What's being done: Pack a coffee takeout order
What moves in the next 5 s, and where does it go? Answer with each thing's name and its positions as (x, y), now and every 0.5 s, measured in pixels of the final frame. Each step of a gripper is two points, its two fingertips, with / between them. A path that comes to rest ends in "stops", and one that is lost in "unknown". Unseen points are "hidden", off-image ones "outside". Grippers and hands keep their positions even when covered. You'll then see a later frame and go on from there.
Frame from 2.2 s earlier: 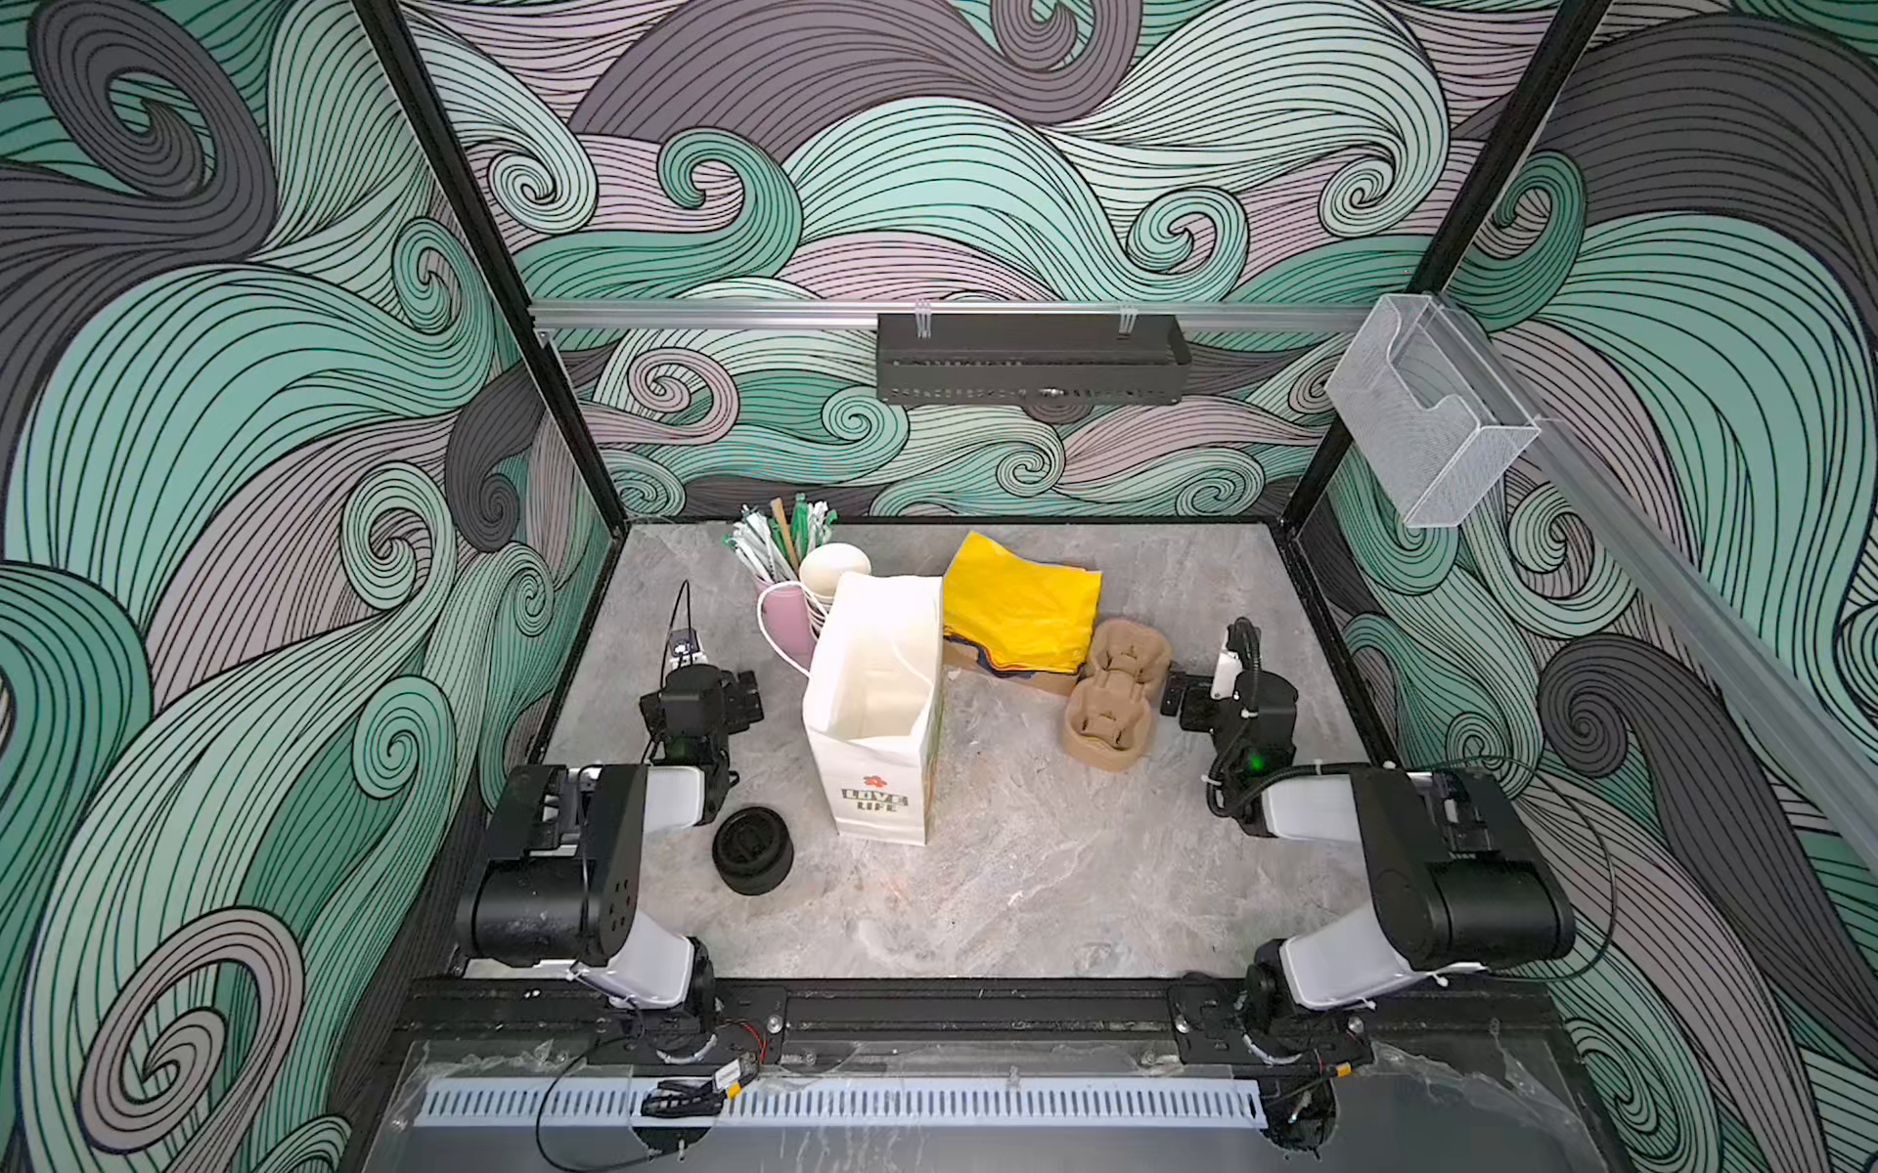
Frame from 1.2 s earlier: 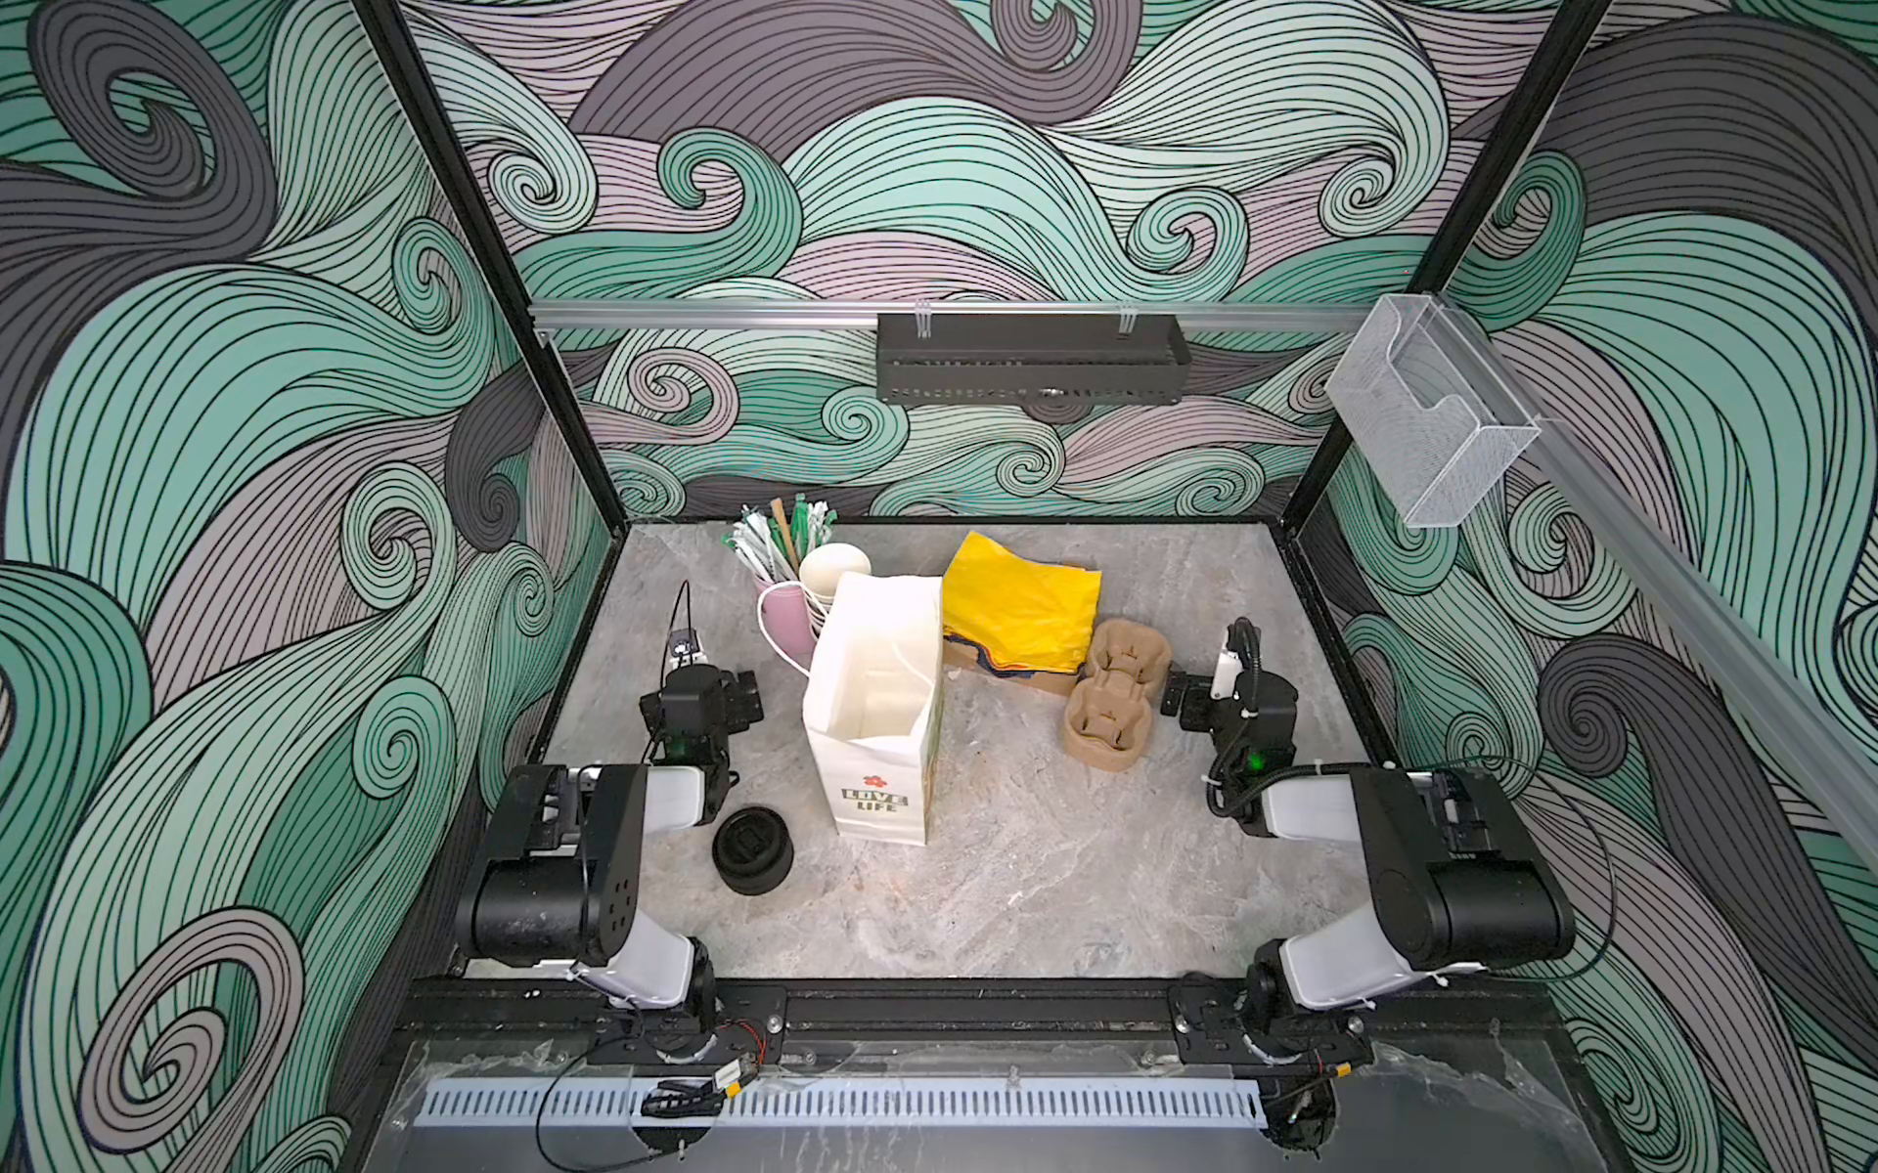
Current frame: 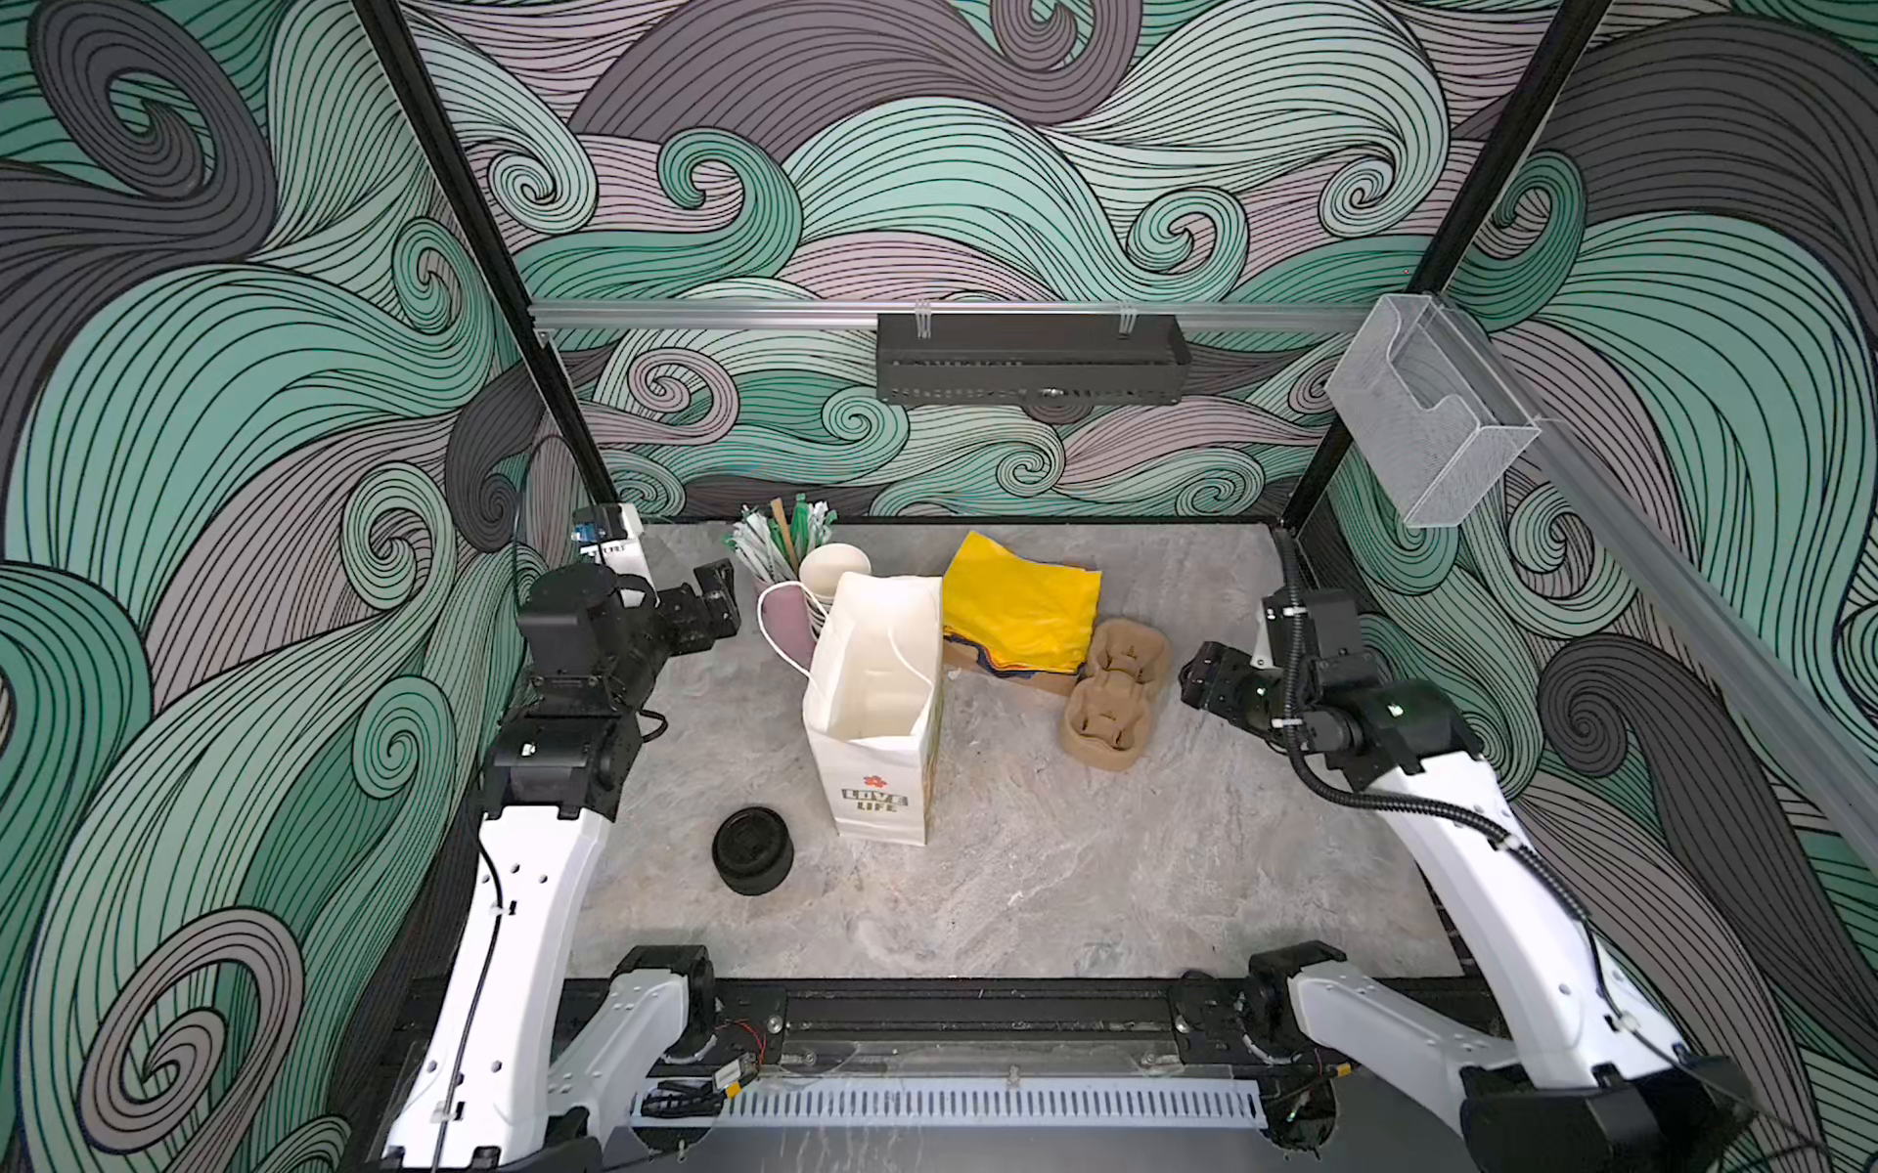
green paper cup: (836, 581) (836, 581) (836, 581) (836, 581) (836, 581) (837, 581) (839, 578) (837, 563) (830, 532) (847, 495) (950, 518)
robot's left gripper: (647, 581)/(728, 565) (663, 626)/(738, 596) (698, 560)/(757, 530) (756, 585)/(794, 568) (786, 576)/(813, 564) (805, 569)/(814, 566) (802, 570)/(809, 567) (805, 561)/(807, 560) (793, 533)/(795, 532) (762, 485)/(765, 484) (918, 492)/(920, 493)
robot's right gripper: (1185, 673)/(1243, 700) (1069, 679)/(1125, 697) (1062, 651)/(1118, 669) (1071, 648)/(1130, 665) (1072, 653)/(1131, 670) (1080, 658)/(1139, 677) (1081, 657)/(1140, 677) (1085, 654)/(1145, 674) (1092, 656)/(1152, 678) (1117, 643)/(1177, 668) (1158, 611)/(1221, 633)

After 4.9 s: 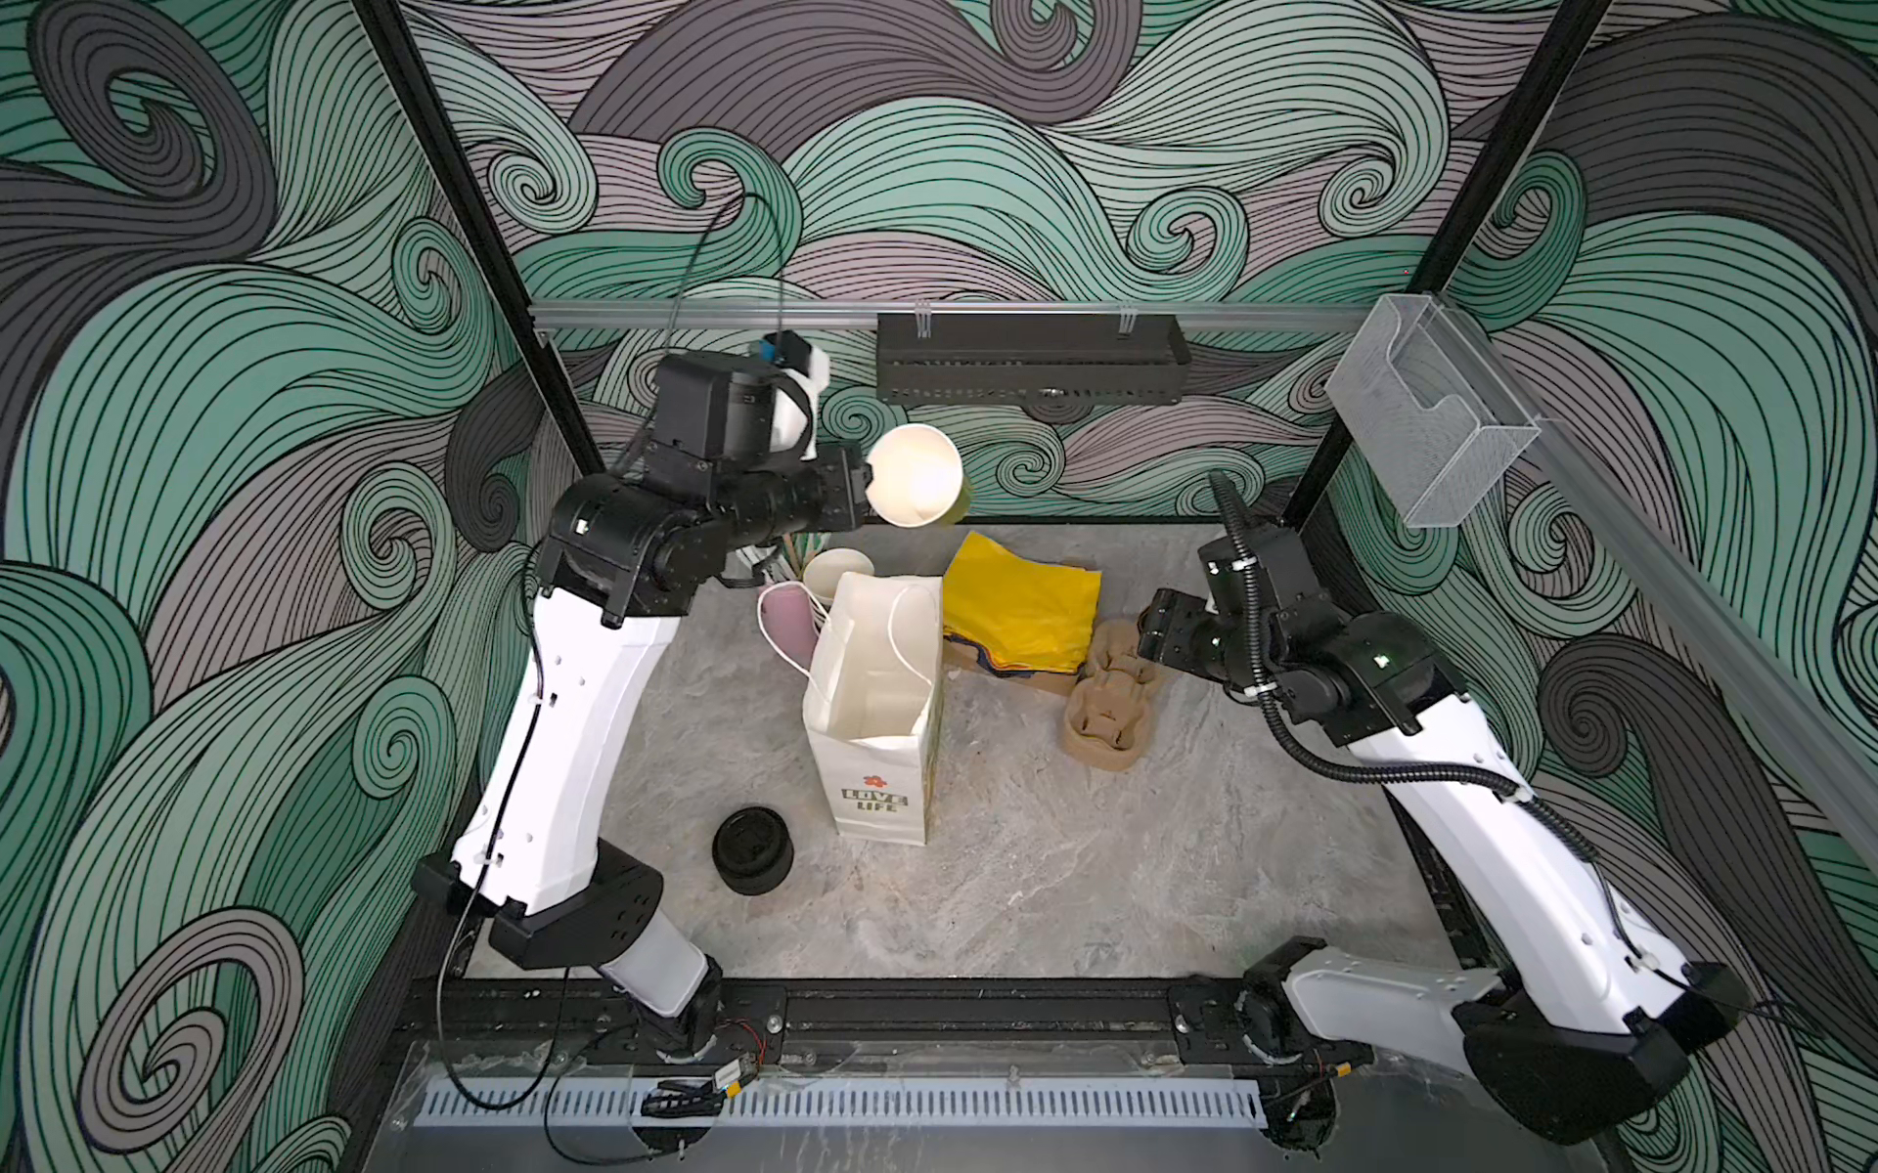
green paper cup: (916, 478) (1086, 677) (1081, 762) (1077, 830) (1076, 832) (1075, 835) (1074, 836) (1074, 836) (1074, 836) (1074, 836) hidden
black cup lid: (751, 845) (751, 845) hidden hidden hidden hidden (751, 845) (751, 845) (757, 845) (792, 850) (804, 850)
stack of black lids: (754, 853) (754, 853) hidden hidden hidden hidden (754, 853) (754, 853) (760, 853) (795, 859) (804, 856)
robot's left gripper: (861, 472)/(864, 472) (1049, 640)/(1052, 641) (1050, 781)/(1052, 783) (1058, 786)/(1059, 788) (1053, 788)/(1057, 792) (1053, 739)/(1082, 767) (744, 593)/(792, 582) (643, 832)/(683, 788) (718, 839)/(760, 802) (760, 851)/(797, 822) (783, 879)/(818, 853)
robot's right gripper: (1142, 621)/(1205, 641) (1249, 691)/(1318, 720) (1262, 726)/(1330, 758) (1270, 731)/(1339, 764) (1273, 734)/(1342, 766) (1274, 726)/(1345, 756) (1211, 700)/(1280, 714) (1186, 699)/(1253, 709) (1184, 709)/(1251, 720) (1158, 722)/(1224, 725) (1010, 905)/(1041, 841)

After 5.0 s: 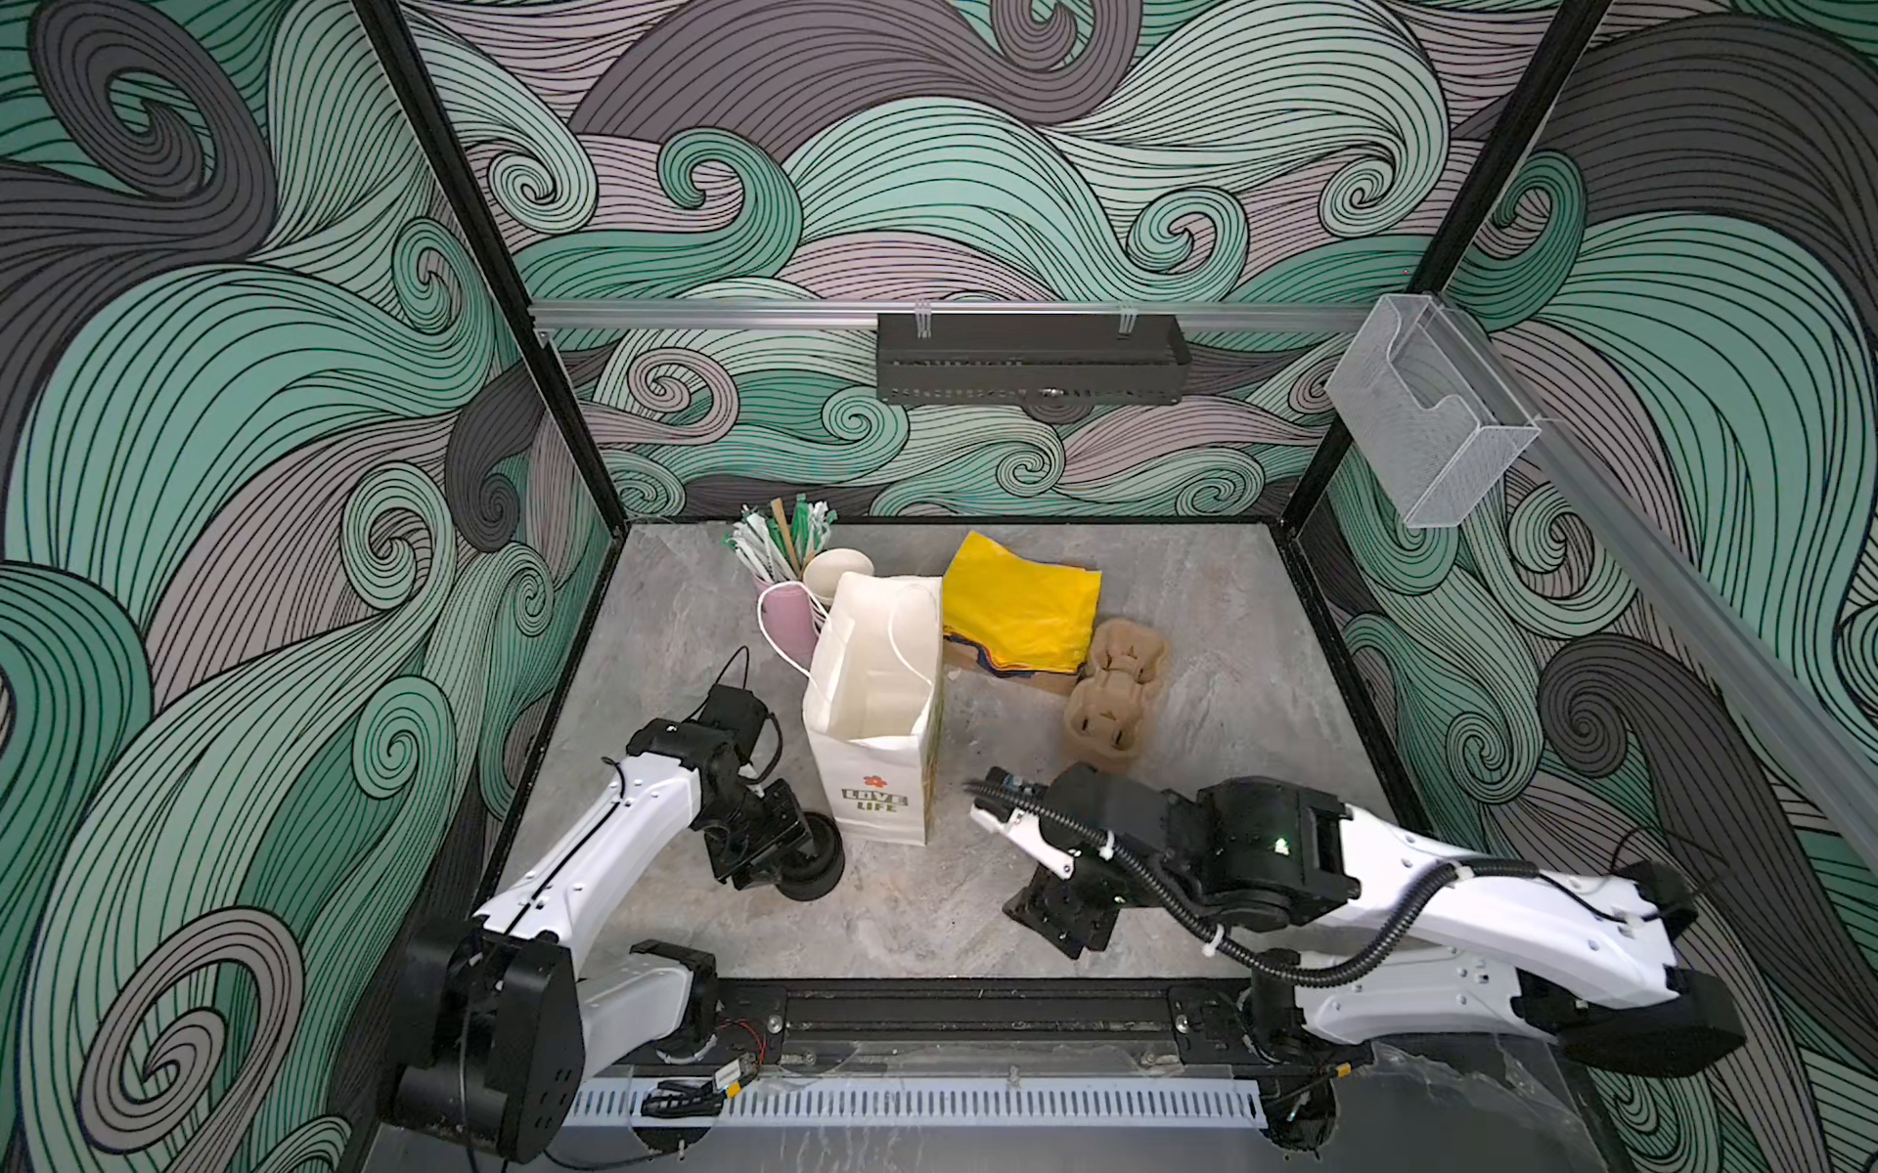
black cup lid: (804, 850) (804, 850) (806, 859) (813, 891) stops
stack of black lids: (804, 856) (804, 856) (806, 865) (813, 900) stops
robot's left gripper: (783, 879)/(818, 853) (751, 829)/(790, 800) (770, 837)/(806, 813) (778, 859)/(814, 834) (623, 800)/(657, 752) (503, 843)/(537, 780) stops
robot's right gripper: (1010, 905)/(1041, 841) (953, 914)/(980, 842) (952, 912)/(979, 839) (937, 926)/(961, 852) (843, 965)/(854, 882) (812, 931)/(819, 845) stops

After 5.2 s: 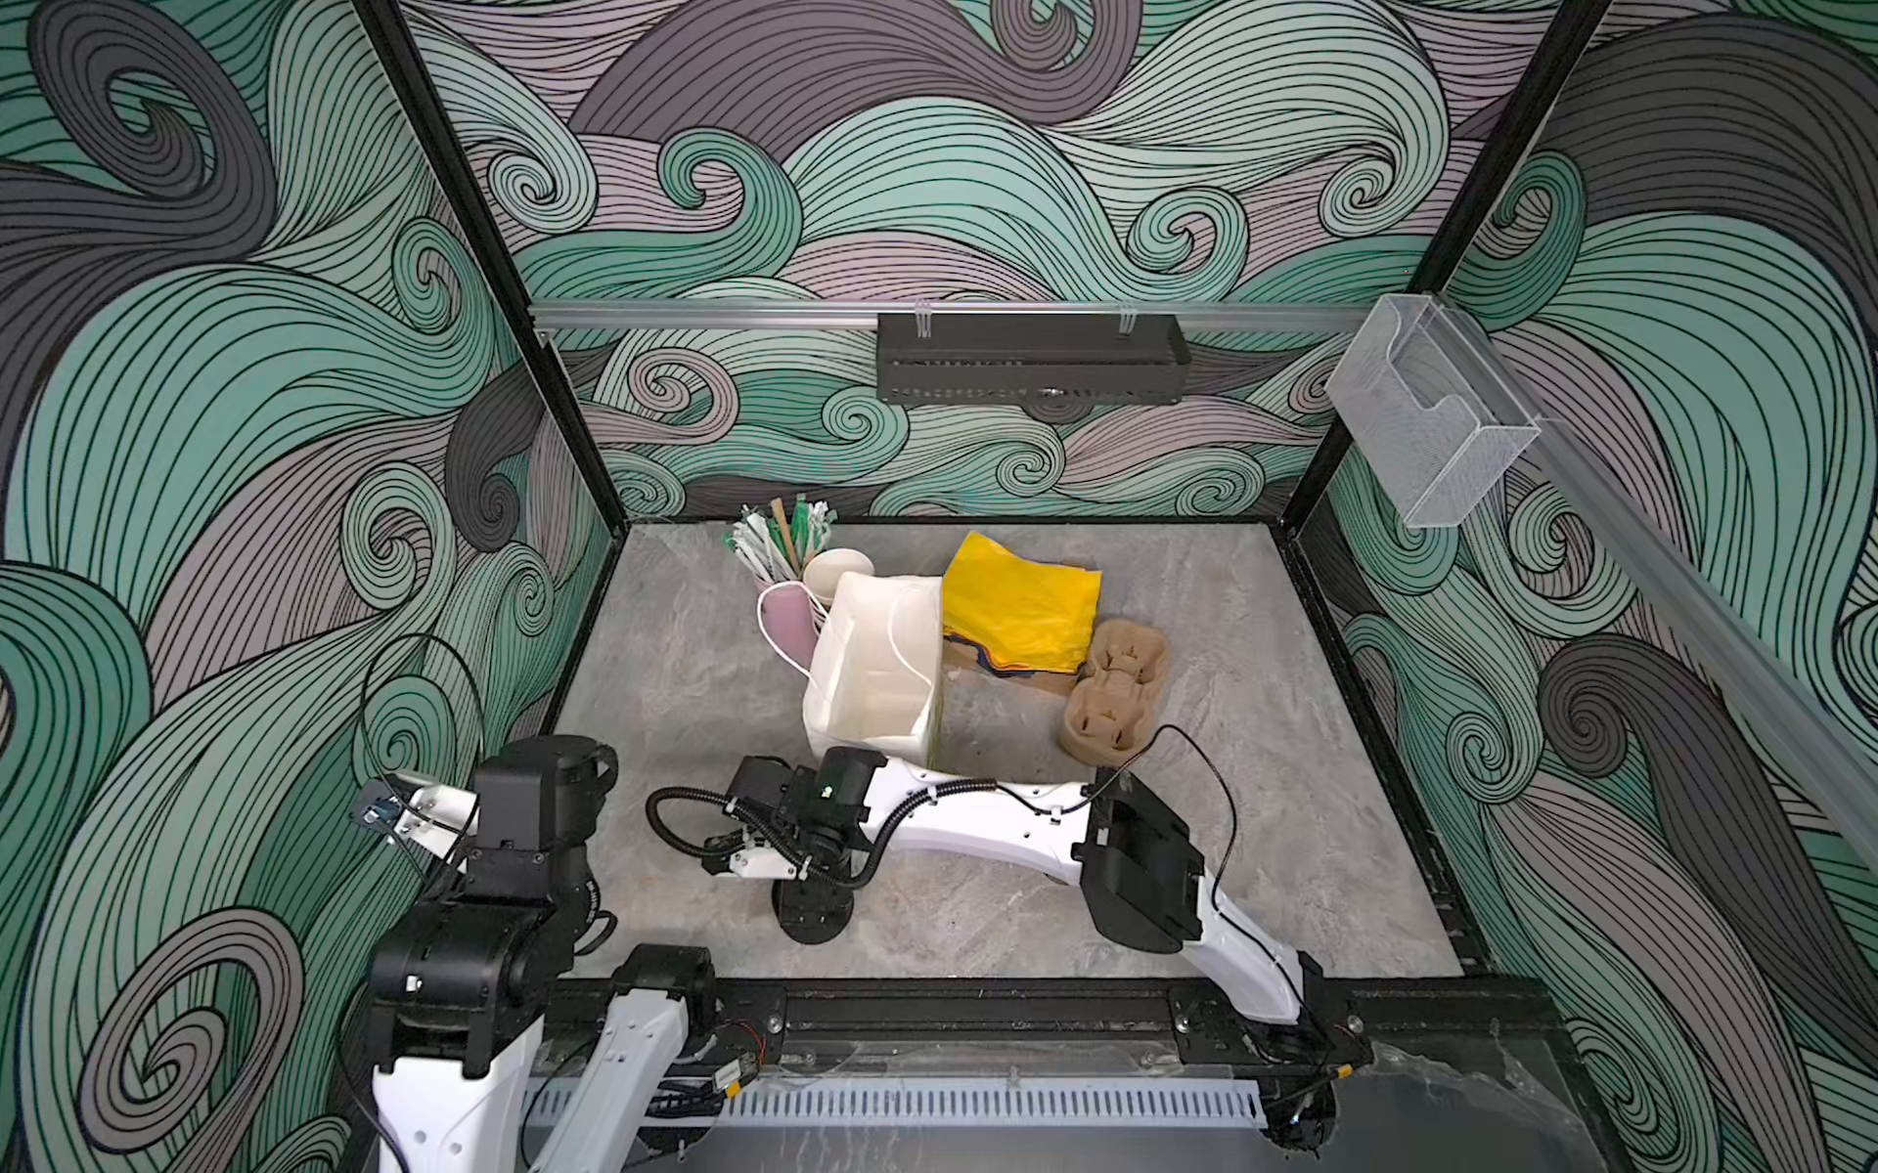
robot's left gripper: (506, 832)/(542, 770) (508, 832)/(544, 769) (509, 832)/(546, 769) (512, 829)/(547, 767) (513, 829)/(548, 767) (513, 829)/(548, 767) (513, 829)/(548, 767) (513, 829)/(548, 767) (511, 827)/(546, 766) (522, 830)/(561, 771) (539, 839)/(580, 783)
robot's right gripper: (805, 922)/(808, 852) (801, 924)/(804, 853) (801, 916)/(809, 837) (806, 919)/(815, 845) (806, 919)/(815, 847) (805, 913)/(813, 851) (807, 915)/(814, 856) (803, 920)/(809, 859) (804, 919)/(811, 853) (817, 905)/(847, 837) (814, 891)/(840, 842)

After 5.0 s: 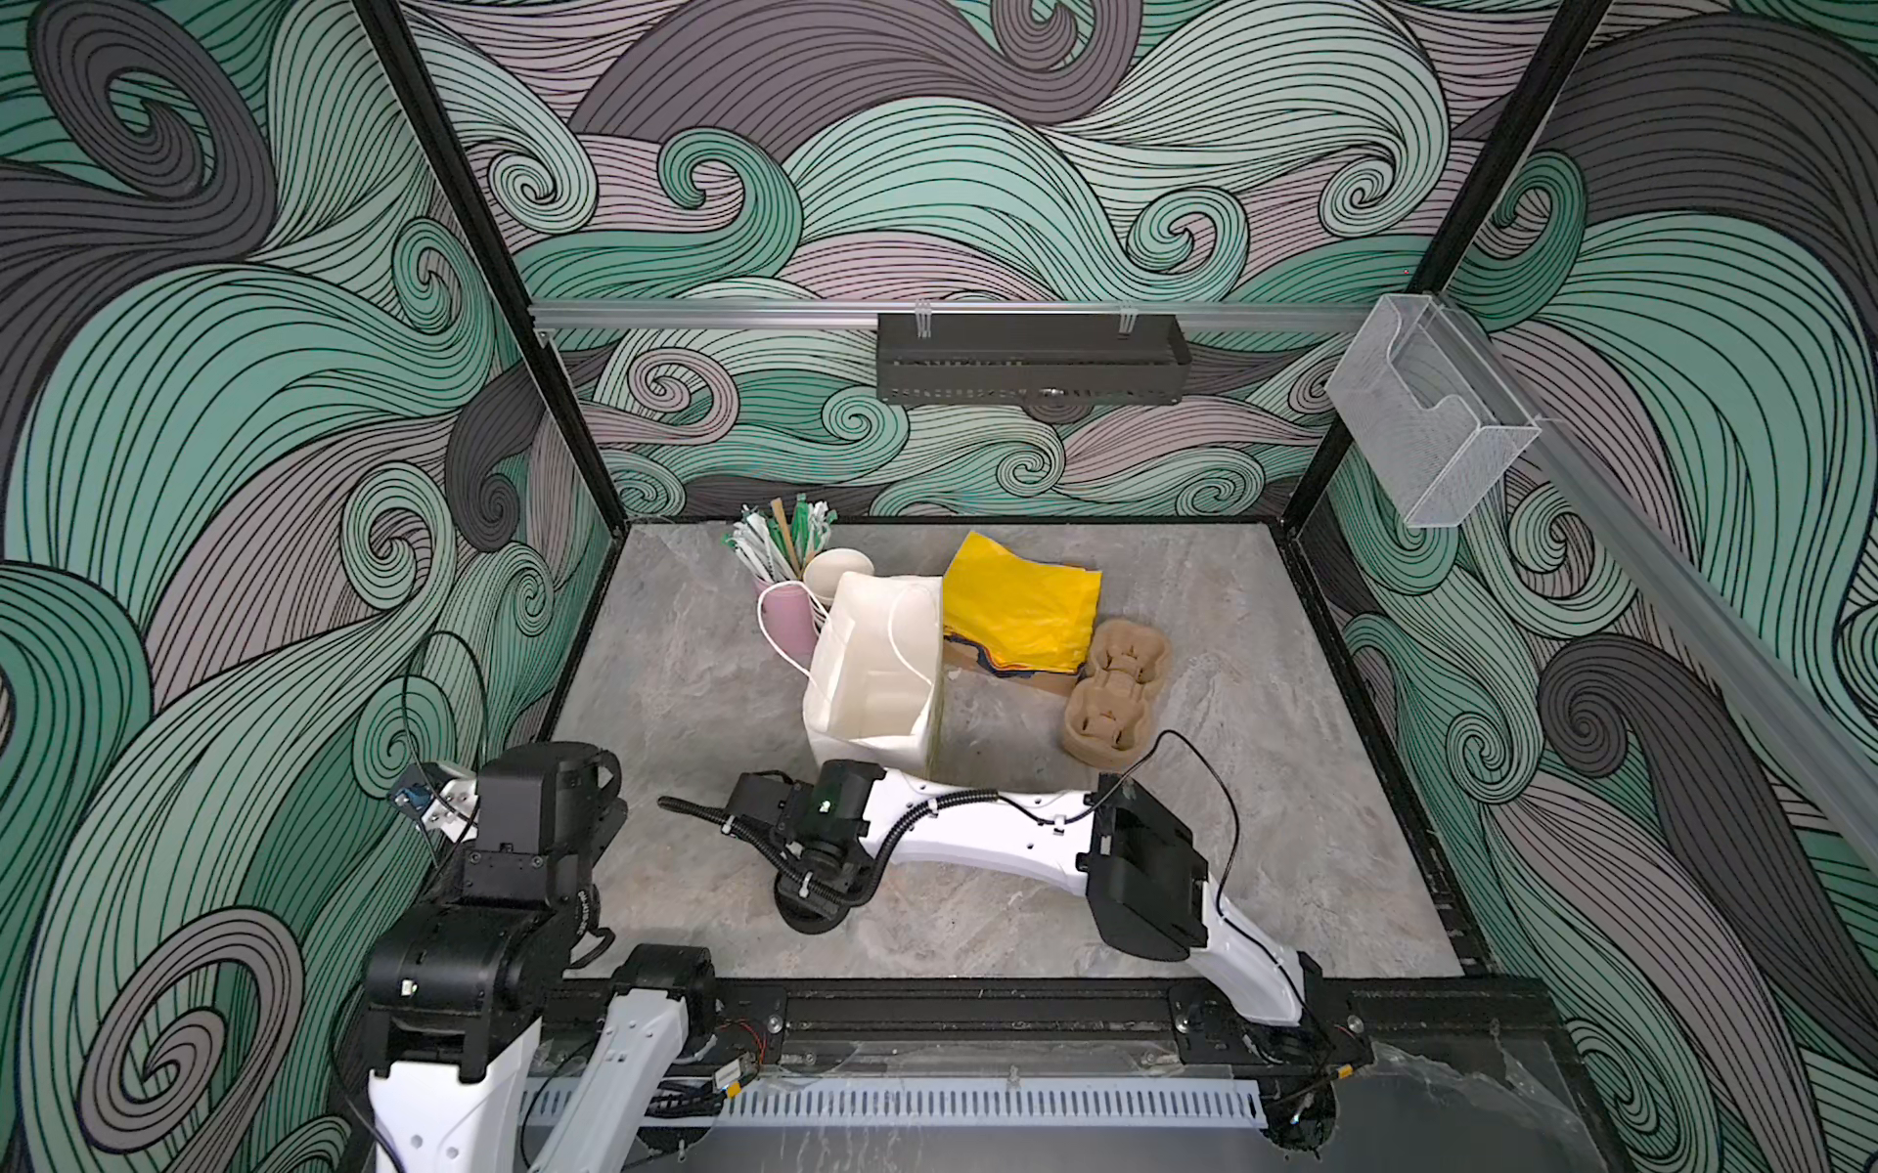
black cup lid: (813, 889) (826, 905) (857, 924) (881, 909) (892, 901) (897, 900) (919, 891) stops
stack of black lids: (813, 891) (826, 909) (846, 935) stops
robot's left gripper: (539, 839)/(580, 783) (549, 835)/(591, 782) (575, 826)/(619, 777) (681, 883)/(712, 847) (780, 893)/(808, 868) (784, 885)/(810, 860) (781, 874)/(808, 850) (775, 866)/(803, 843) stops
robot's right gripper: (814, 891)/(840, 842) (853, 921)/(873, 876) (887, 946)/(907, 897) (930, 960)/(961, 916) (884, 920)/(958, 889) (868, 892)/(943, 884) (897, 883)/(964, 876) (922, 901)/(985, 869) (926, 933)/(969, 879) (911, 918)/(952, 869) (903, 908)/(945, 860)

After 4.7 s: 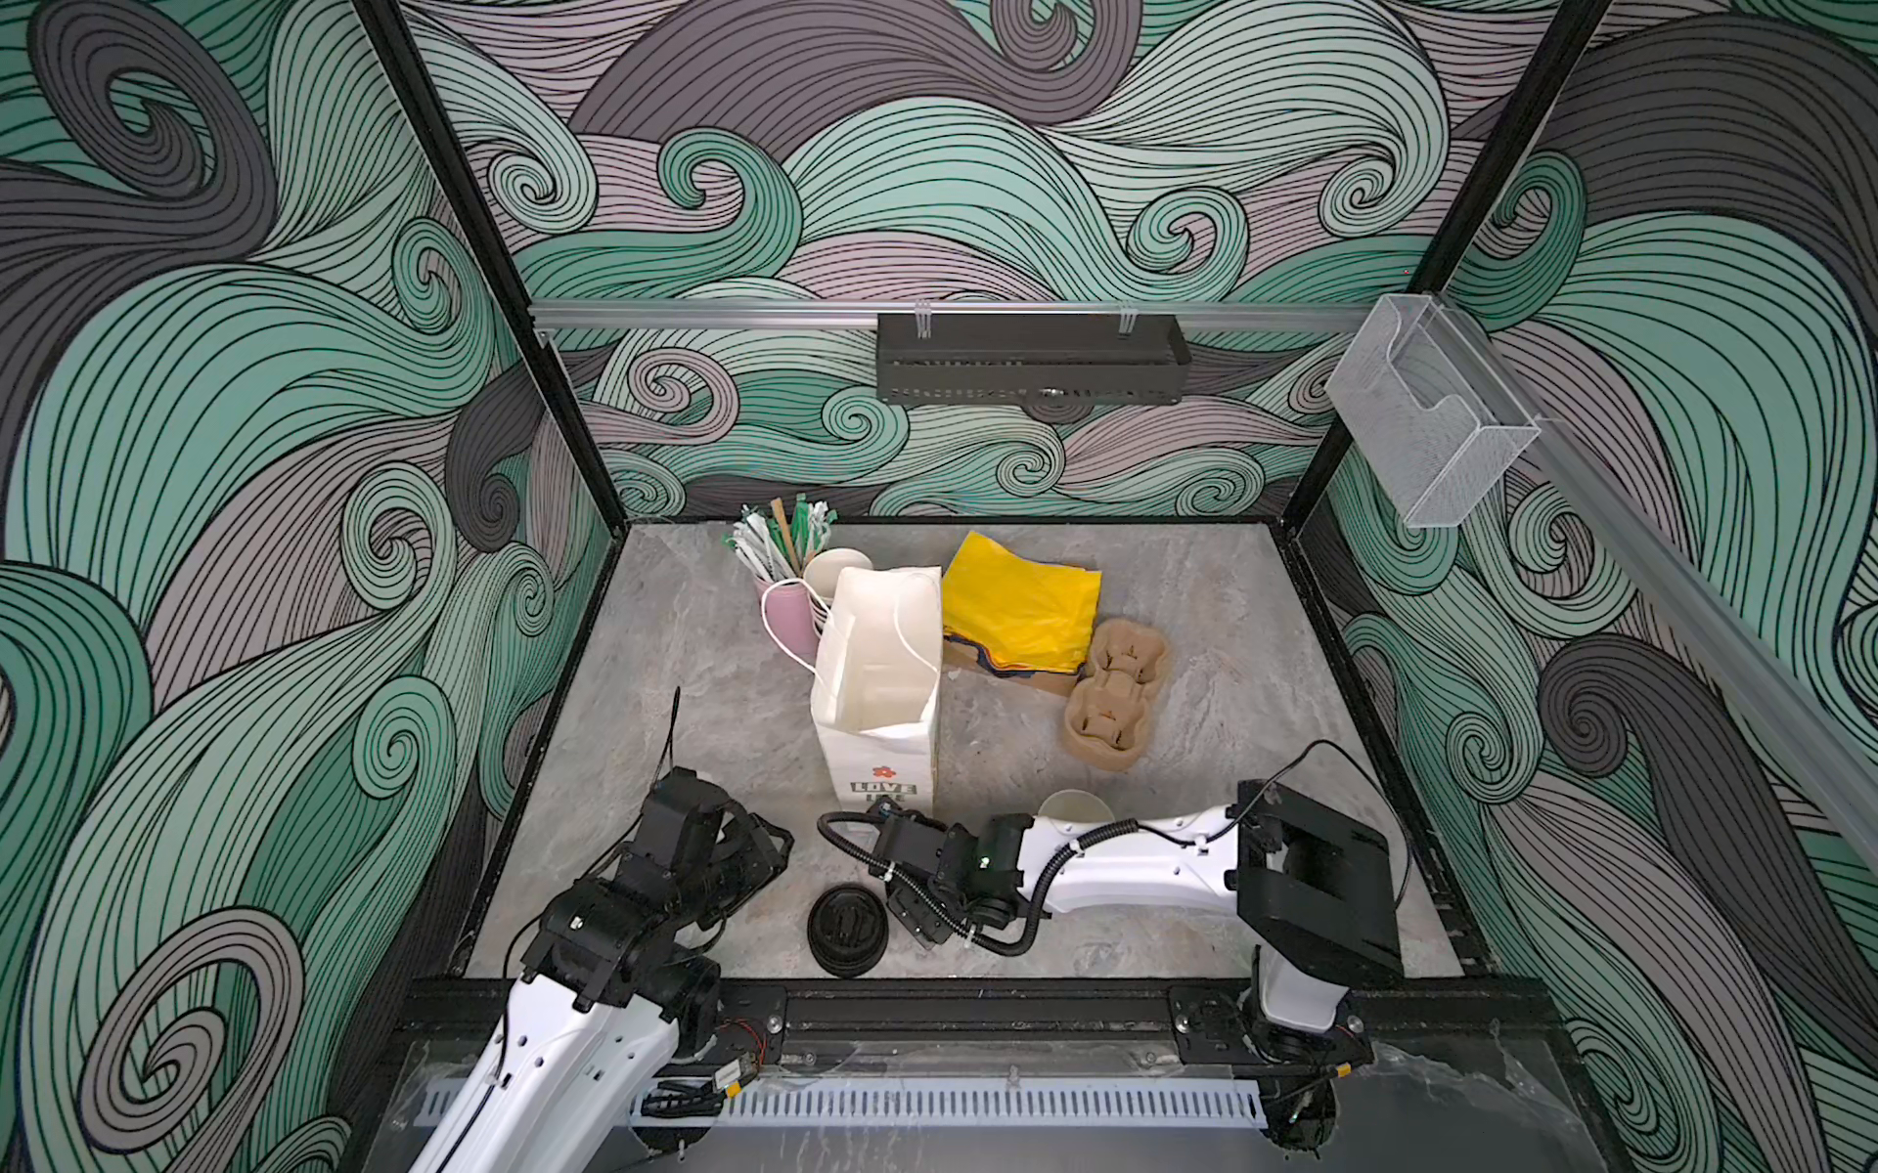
black cup lid: (924, 894) (921, 894) (930, 894) (971, 918) (1072, 835) stops
robot's right gripper: (907, 910)/(948, 864) (902, 906)/(942, 860) (916, 910)/(951, 866) (957, 945)/(992, 895) (1066, 842)/(1115, 812) stops

